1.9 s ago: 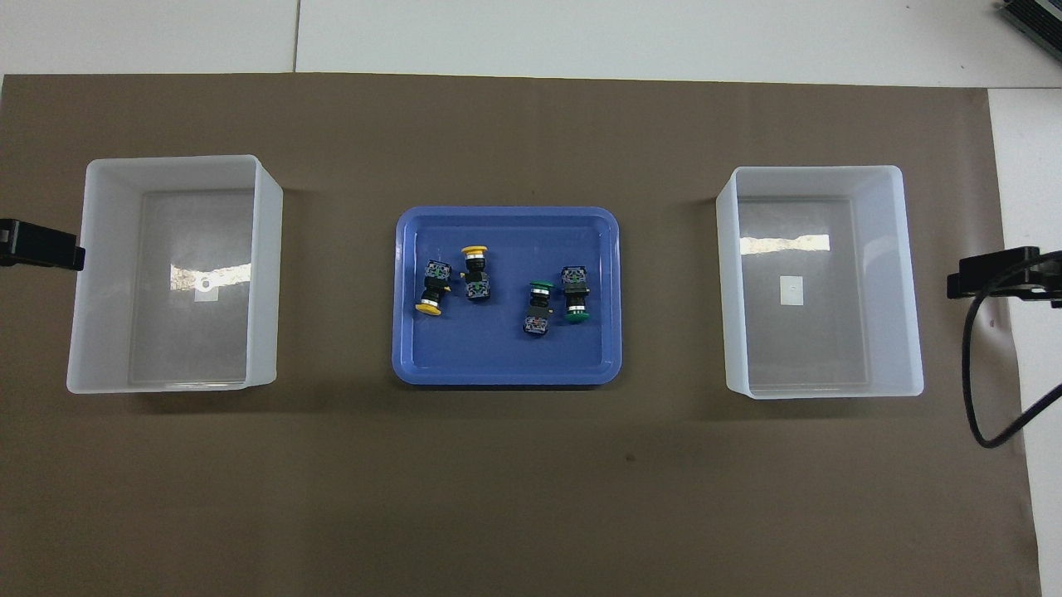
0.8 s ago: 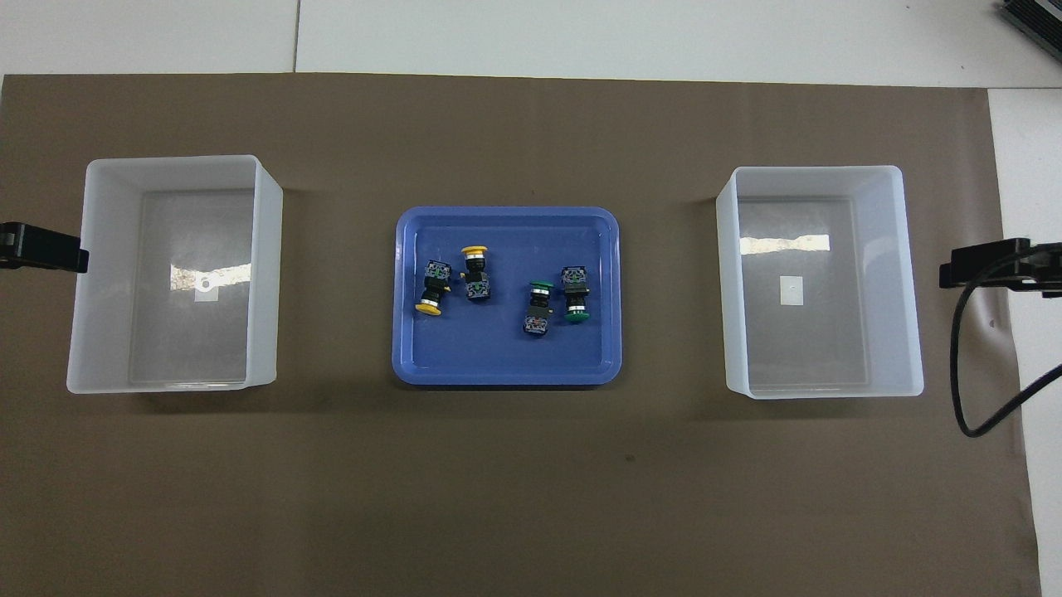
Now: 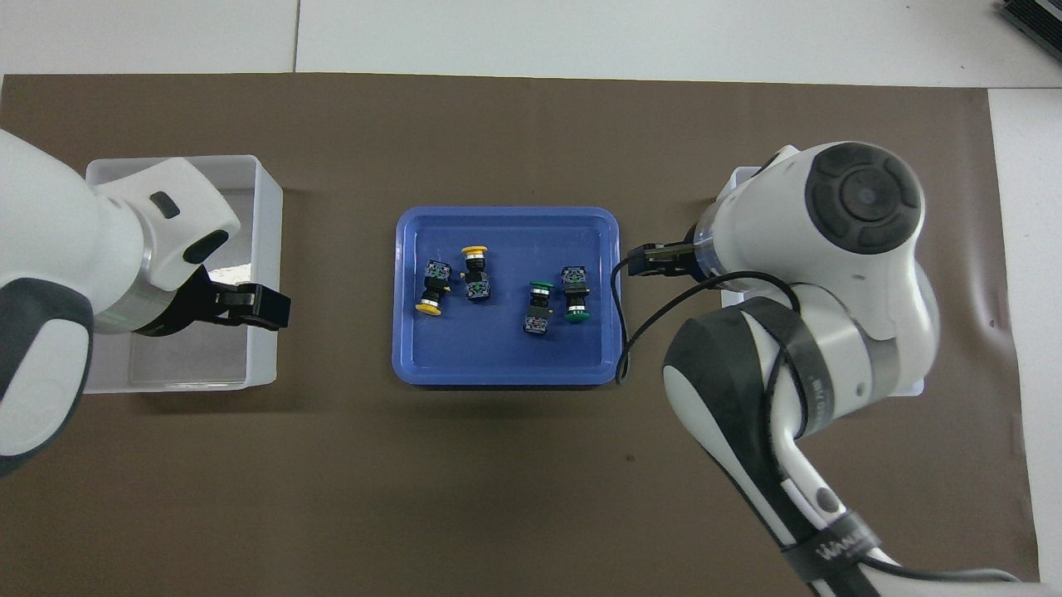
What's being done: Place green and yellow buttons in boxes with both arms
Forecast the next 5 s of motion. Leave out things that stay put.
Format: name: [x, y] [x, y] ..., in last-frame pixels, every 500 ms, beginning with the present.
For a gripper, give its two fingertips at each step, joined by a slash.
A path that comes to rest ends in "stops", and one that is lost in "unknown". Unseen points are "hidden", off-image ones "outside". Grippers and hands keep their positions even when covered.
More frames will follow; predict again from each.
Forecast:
yellow push button: [433, 287] [433, 287] [433, 287] [433, 287] hidden hidden hidden hidden [413, 264] [304, 236] [216, 226]
green push button: [576, 294] [576, 294] hidden hidden hidden [582, 277] [717, 244] [837, 251] [833, 252] [825, 253] hidden
robot's left gripper: [280, 316]/[191, 311] [398, 290]/[325, 286] [421, 294]/[356, 289] [456, 300]/[398, 293] [464, 306]/[411, 295] [462, 301]/[413, 288] [457, 303]/[419, 290] [439, 292]/[420, 286] [430, 278]/[410, 274] [315, 237]/[291, 237] [230, 232]/[207, 237]
robot's right gripper: [705, 262]/[636, 265] [628, 268]/[566, 271] [611, 283]/[552, 288] [600, 289]/[551, 293] [592, 292]/[556, 296] [593, 279]/[568, 281] [723, 244]/[694, 247] [857, 251]/[830, 257] [846, 255]/[822, 260] [846, 246]/[800, 254] [826, 220]/[763, 231]

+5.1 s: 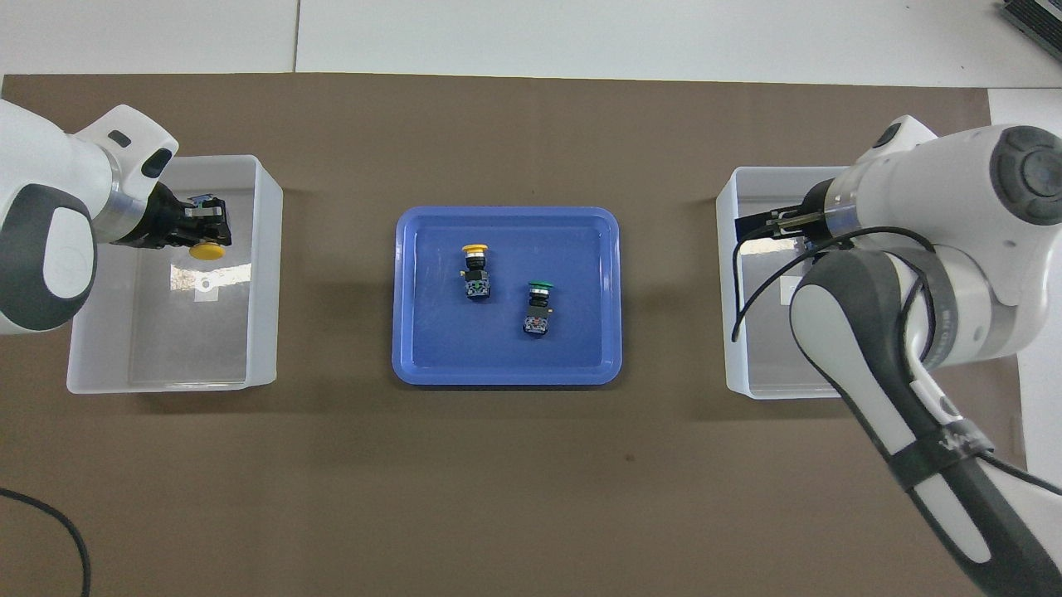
yellow push button: [206, 227] [201, 250] [205, 259] [218, 250] [219, 249] [219, 249] hidden [219, 249] stops
green push button: [538, 308] [538, 308] [538, 308] [538, 308] [538, 308] [544, 305] [600, 280] [733, 266] [816, 282] [805, 308] [797, 318]
robot's left gripper: [224, 235]/[201, 240] [219, 258]/[198, 262] [220, 264]/[200, 267] [220, 250]/[188, 255] [218, 232]/[157, 240] [281, 207]/[215, 216] [404, 236]/[341, 245] [475, 264]/[419, 265] [493, 274]/[440, 273] [495, 277]/[460, 276] [489, 275]/[464, 275]
robot's right gripper: [803, 220]/[739, 228] [655, 257]/[589, 253] [595, 281]/[533, 275] [568, 296]/[510, 293] [561, 299]/[511, 298] [547, 298]/[524, 297] [610, 262]/[588, 262] [742, 248]/[718, 253] [836, 266]/[813, 273] [810, 284]/[790, 290] [815, 302]/[781, 312]

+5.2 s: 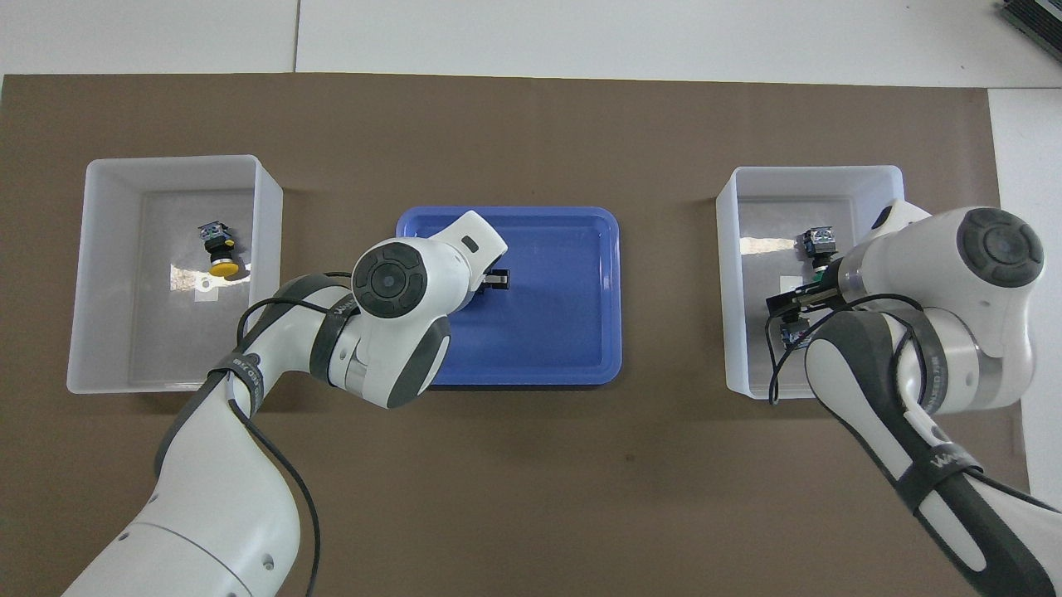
yellow push button: hidden [433, 240] [283, 228] [159, 228] [157, 264] [166, 272] stops
robot's left gripper: [487, 274]/[462, 274] [444, 243]/[417, 245] [301, 220]/[272, 227] [153, 234]/[124, 239] [179, 278]/[153, 283] [191, 267]/[136, 276] [153, 256]/[86, 264] [103, 277]/[16, 276] [101, 309]/[4, 301] [102, 301]/[5, 293] [108, 278]/[16, 279]
robot's right gripper: [832, 290]/[776, 304] [882, 263]/[810, 270] [974, 252]/[886, 254] [1026, 270]/[932, 268] [1046, 271]/[950, 267] [1036, 273]/[940, 270] stops

